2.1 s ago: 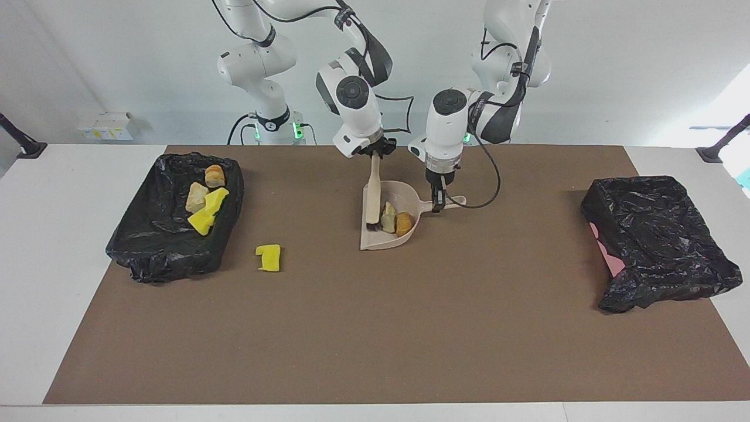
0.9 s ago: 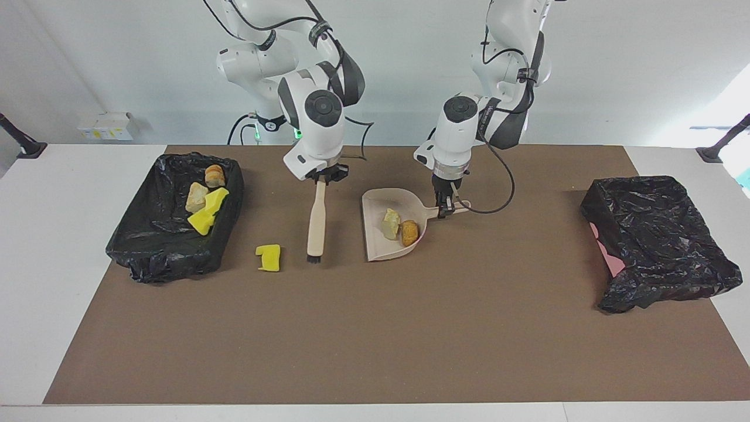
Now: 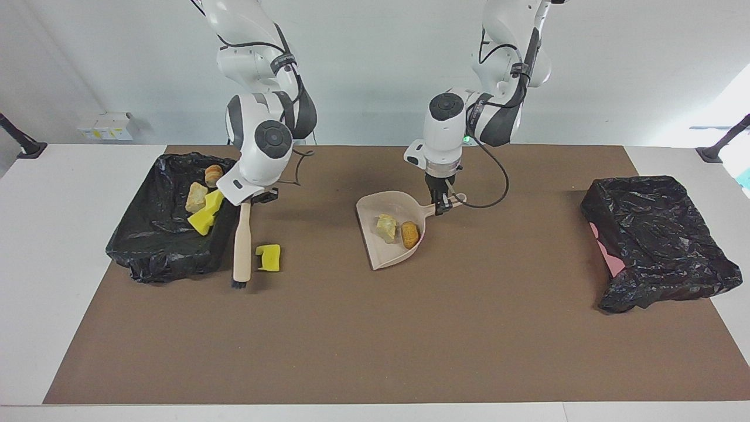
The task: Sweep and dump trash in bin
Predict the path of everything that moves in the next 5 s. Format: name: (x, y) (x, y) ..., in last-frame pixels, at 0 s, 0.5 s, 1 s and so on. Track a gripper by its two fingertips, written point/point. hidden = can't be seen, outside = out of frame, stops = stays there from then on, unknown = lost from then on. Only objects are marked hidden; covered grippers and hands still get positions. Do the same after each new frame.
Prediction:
beige hand brush: (243, 245) (328, 235) (360, 230) (360, 228) (355, 215) (342, 185) (378, 180) (404, 179) (409, 181) (402, 179) (398, 174)
beige dustpan: (394, 227) (391, 223) (390, 227) (394, 233) (403, 249) (420, 258) (475, 249) (529, 239) (598, 225) (660, 214) (680, 213)
yellow sponge scrap: (268, 257) (343, 241) (378, 238) (379, 243) (384, 253) (408, 257) (464, 248) (519, 238) (589, 225) (652, 214) (671, 215)
pale bread chunk: (386, 227) (382, 223) (391, 226) (394, 233) (403, 245) (424, 249) (479, 240) (533, 230) (600, 217) (664, 205) (687, 202)
golden brown bread piece: (409, 234) (407, 230) (407, 234) (410, 241) (419, 259) (439, 268) (494, 262) (548, 255) (617, 240) (684, 227) (706, 223)
robot's left gripper: (433, 202)/(436, 210) (431, 201)/(435, 209) (431, 208)/(434, 215) (442, 229)/(446, 237) (446, 237)/(451, 245) (463, 242)/(468, 250) (517, 237)/(523, 247) (583, 227)/(590, 238) (659, 208)/(667, 218) (717, 198)/(725, 207) (749, 190)/outside
robot's right gripper: (245, 205)/(254, 205) (309, 196)/(317, 195) (346, 193)/(354, 191) (345, 186)/(354, 184) (341, 173)/(350, 171) (335, 145)/(344, 144) (370, 141)/(378, 140) (404, 147)/(412, 147) (404, 151)/(411, 151) (397, 148)/(404, 148) (391, 142)/(398, 142)

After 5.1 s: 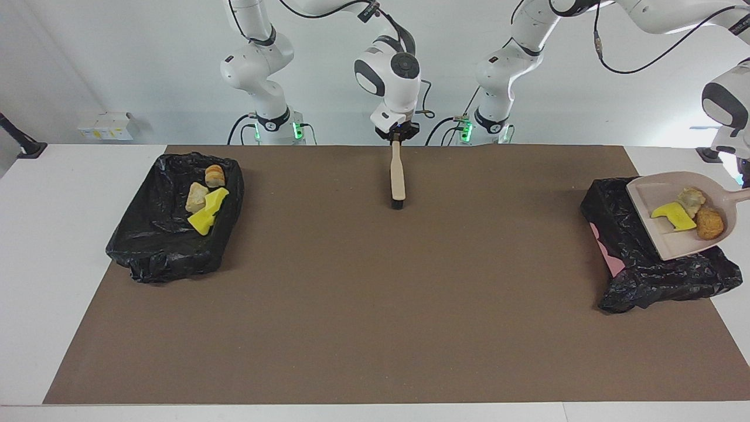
beige dustpan: (683, 213) (691, 213) (711, 198) (691, 198) (641, 221) (598, 235) (565, 240) (504, 244) (443, 255) (422, 270) (414, 278)
yellow sponge scrap: (674, 216) (647, 229) (635, 229) (634, 229) hidden hidden (634, 229) stops
pale bread chunk: (690, 202) (666, 213) (629, 215) (622, 215) hidden hidden (622, 215) stops
golden brown bread piece: (709, 223) (682, 238) (655, 266) (650, 271) stops
robot's left gripper: outside outside outside outside (688, 168)/(702, 174) (620, 184)/(634, 189) (552, 193)/(565, 195) (490, 196)/(502, 197) (441, 207)/(453, 208) (420, 221)/(431, 223) (409, 233)/(420, 233)
robot's right gripper: (391, 143)/(399, 143) (390, 147)/(397, 147) (385, 147)/(400, 147) (377, 152)/(397, 152) (320, 139)/(354, 139) (273, 133)/(312, 132) (245, 139)/(285, 142) (219, 139)/(260, 145) (187, 133)/(229, 138) stops

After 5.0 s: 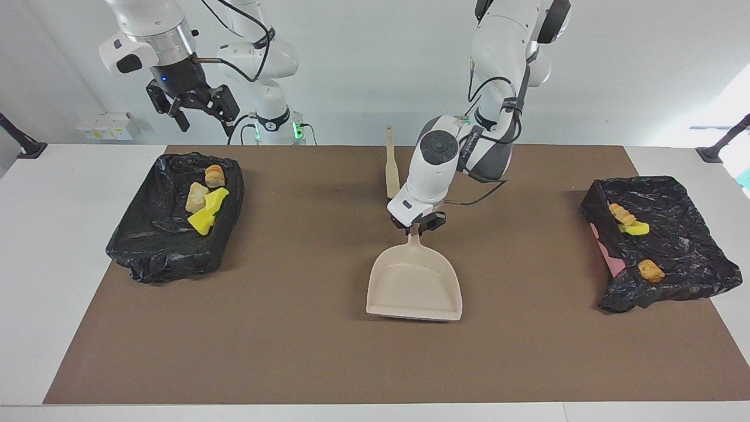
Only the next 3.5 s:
robot's left gripper: (409, 233)/(420, 233) (401, 238)/(428, 239) (448, 252)/(482, 251) (504, 245)/(540, 246) (550, 219)/(589, 221) (558, 185)/(599, 189) (562, 175)/(603, 179) (562, 175)/(603, 179)

